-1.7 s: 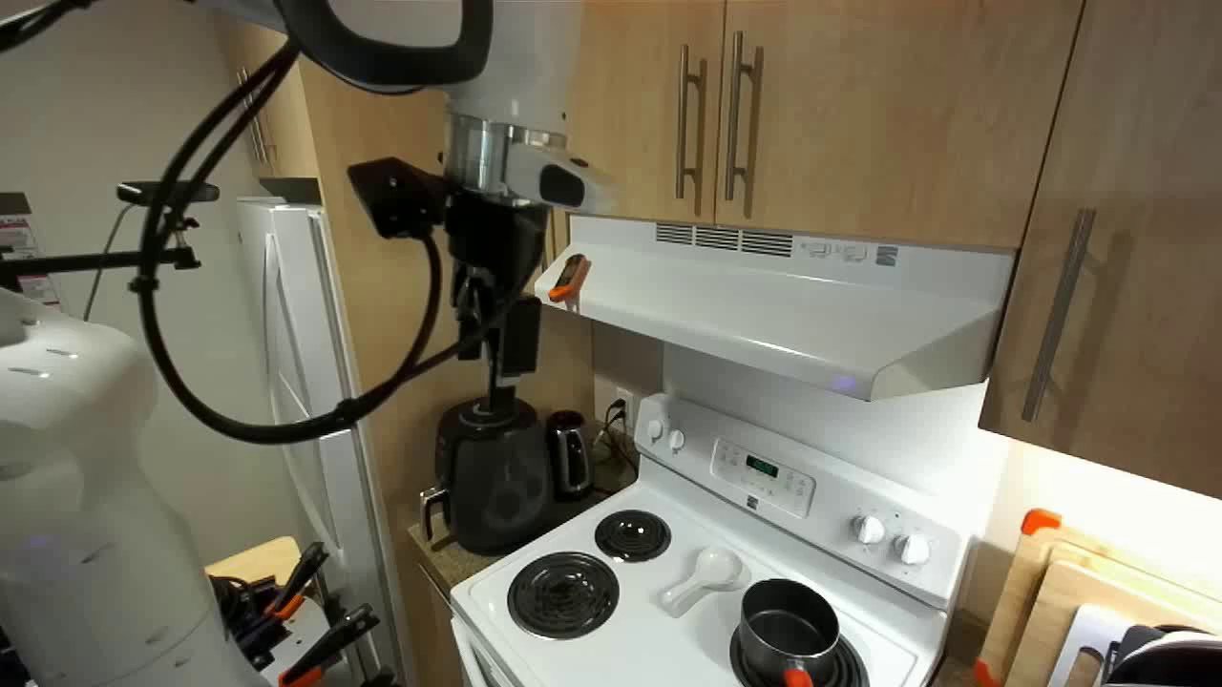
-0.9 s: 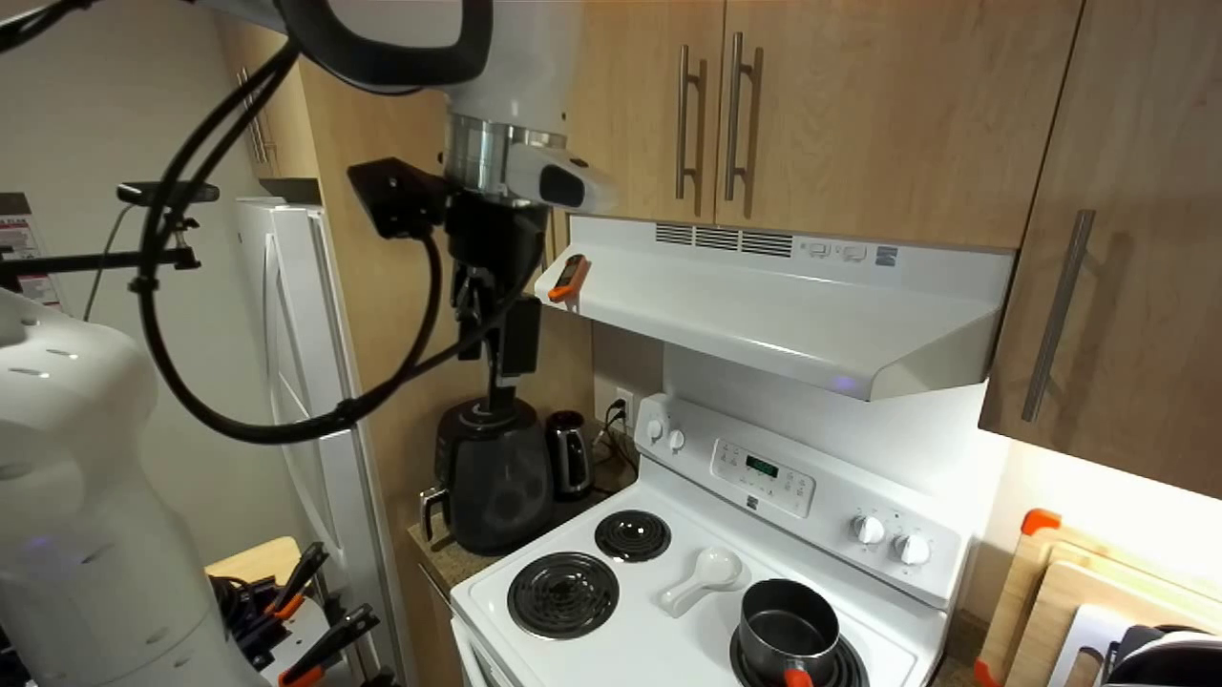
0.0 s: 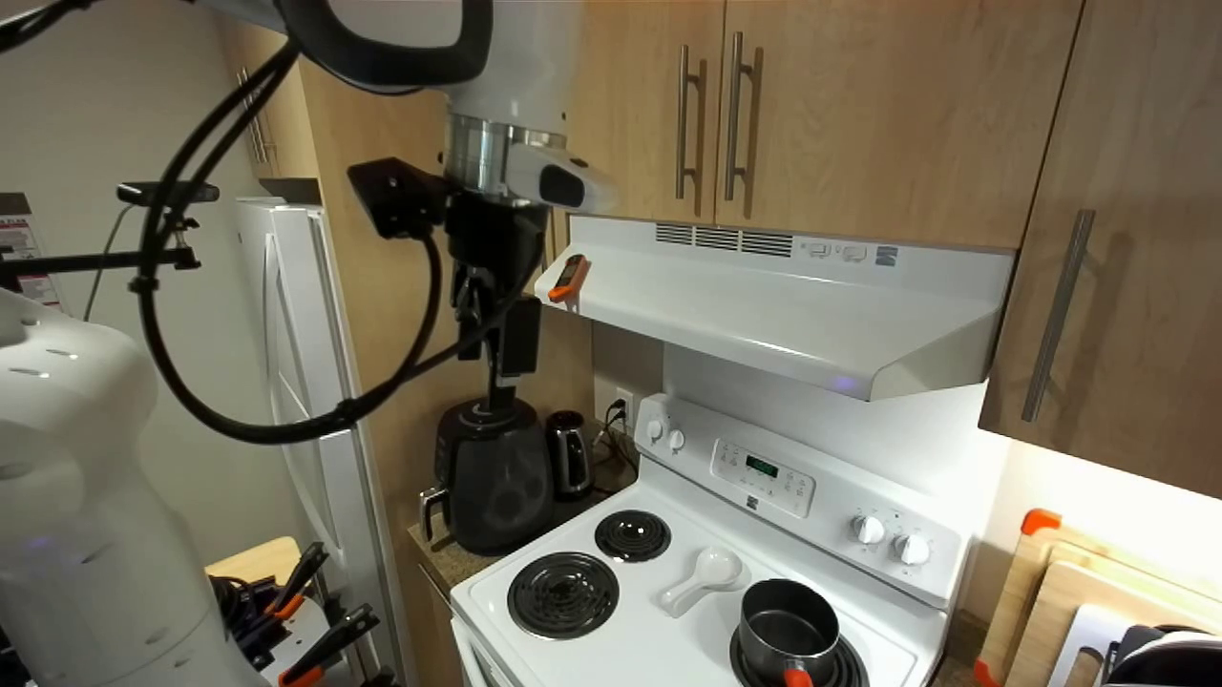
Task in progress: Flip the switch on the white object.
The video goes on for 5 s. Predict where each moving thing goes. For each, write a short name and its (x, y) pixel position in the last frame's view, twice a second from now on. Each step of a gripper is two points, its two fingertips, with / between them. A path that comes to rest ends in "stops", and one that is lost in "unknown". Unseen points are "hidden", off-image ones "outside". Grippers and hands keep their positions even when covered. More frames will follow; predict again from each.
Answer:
gripper: (498, 408)/(471, 363) (498, 408)/(471, 363) (500, 405)/(472, 362) (537, 385)/(502, 349) (617, 371)/(575, 342) (672, 367)/(626, 341) (705, 351)/(656, 330) (740, 307)/(690, 295) (785, 305)/(734, 294) (796, 294)/(745, 282) (791, 285)/(740, 275)

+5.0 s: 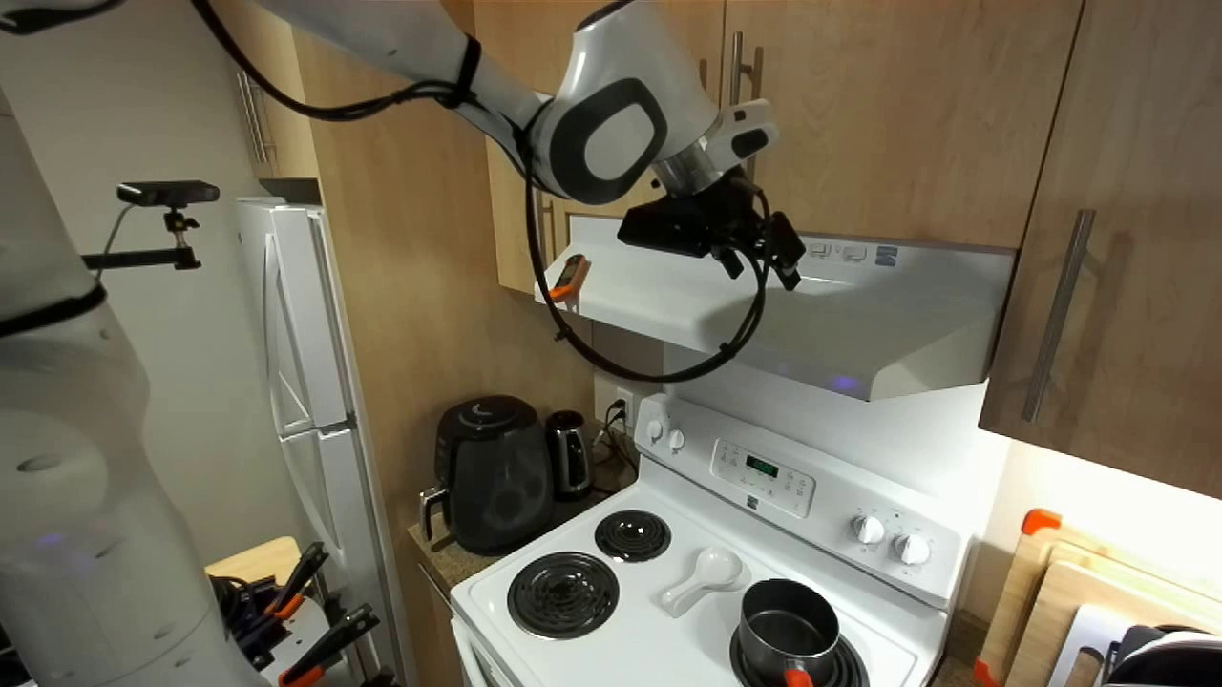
gripper: (791, 285)/(740, 275) (775, 270)/(725, 261) (775, 271)/(725, 262) (789, 256)/(738, 249) (814, 264)/(760, 258) (831, 264)/(776, 260) (829, 257)/(774, 256) (827, 252)/(773, 253) (818, 251)/(765, 252) (815, 250)/(762, 251) (836, 255)/(781, 255)

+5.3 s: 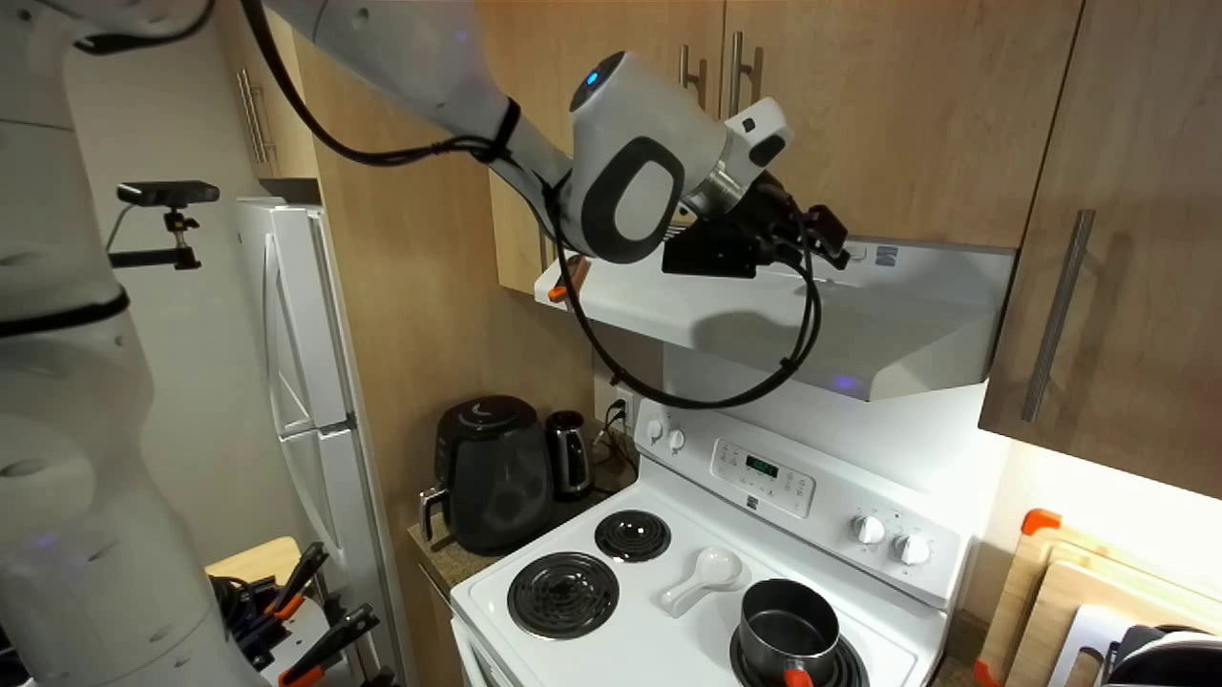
gripper: (842, 262)/(799, 262) (843, 267)/(827, 266) (836, 271)/(835, 271) (830, 259)/(830, 259) (825, 257)/(824, 257) (821, 256)/(820, 256) (822, 254)/(821, 254) stops

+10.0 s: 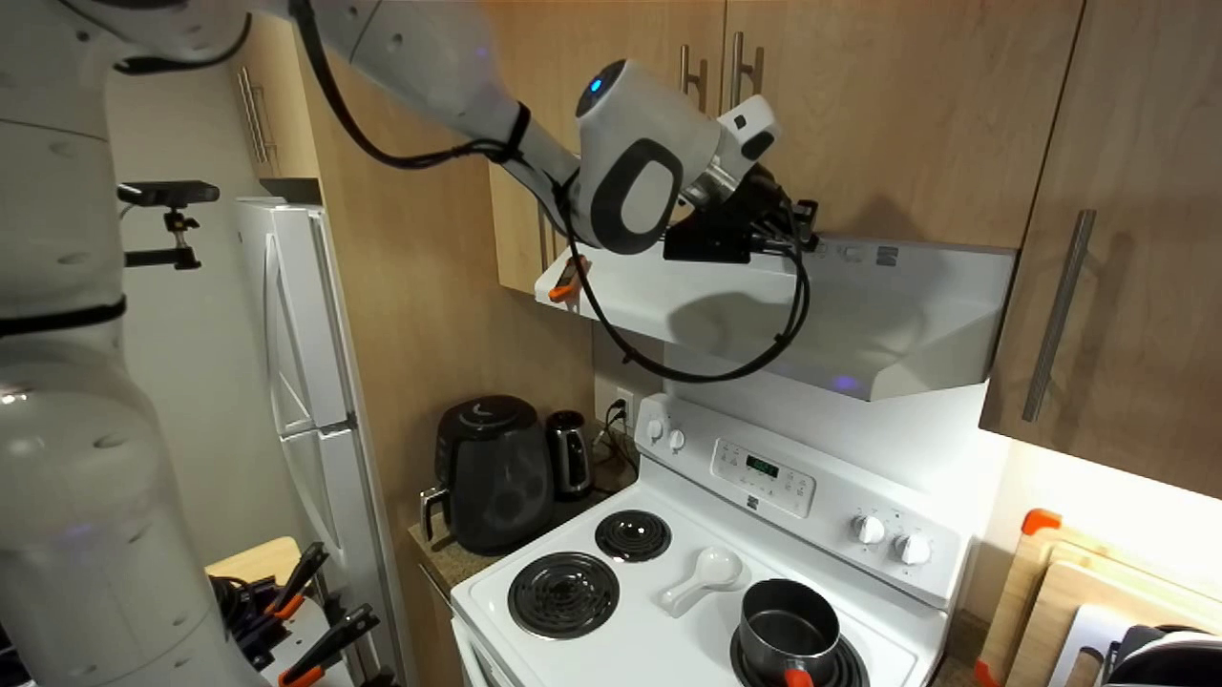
gripper: (812, 246)/(811, 246) (812, 247)/(812, 247) (812, 247)/(811, 247) (810, 247)/(810, 247) (813, 247)/(813, 247) (815, 246)/(814, 246) (833, 247)/(813, 249) (868, 262)/(819, 264) (877, 258)/(818, 262) (875, 255)/(815, 260) (831, 236)/(773, 243)

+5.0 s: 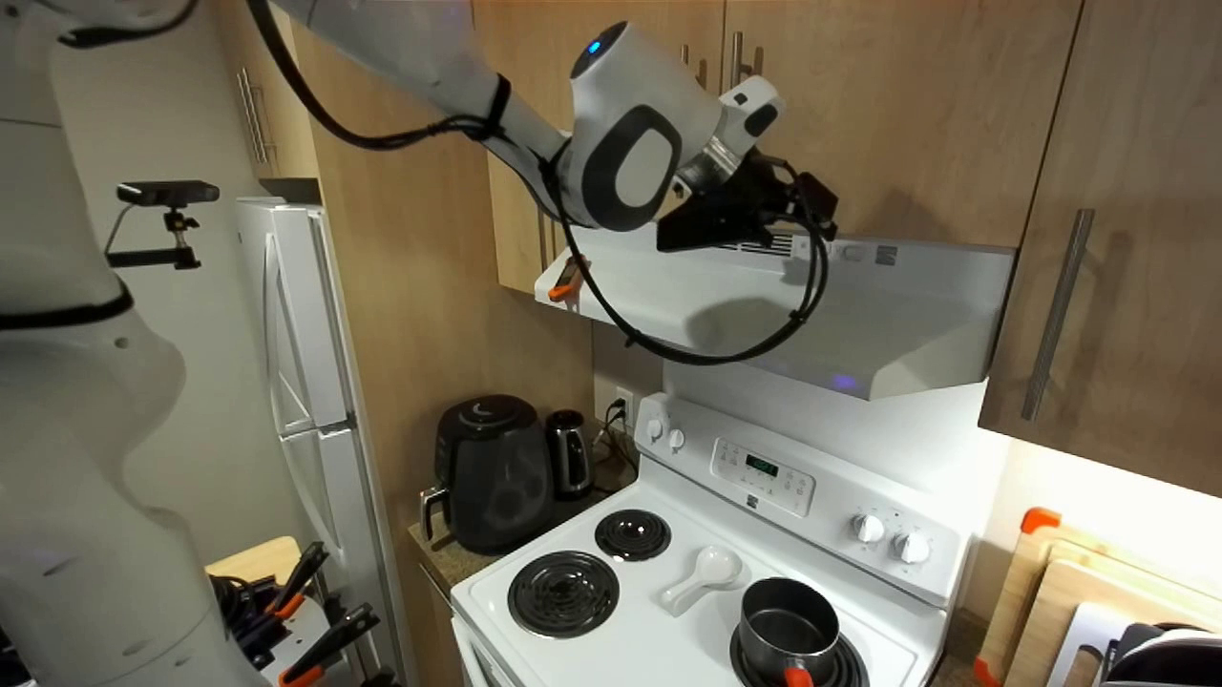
gripper: (831, 236)/(773, 243) (783, 230)/(730, 235) (767, 227)/(713, 230) (771, 230)/(714, 234) (769, 229)/(712, 233) (769, 229)/(712, 233) (767, 227)/(710, 231) (757, 230)/(697, 231) (737, 196)/(675, 198) (728, 209)/(670, 215) (711, 229)/(661, 236)

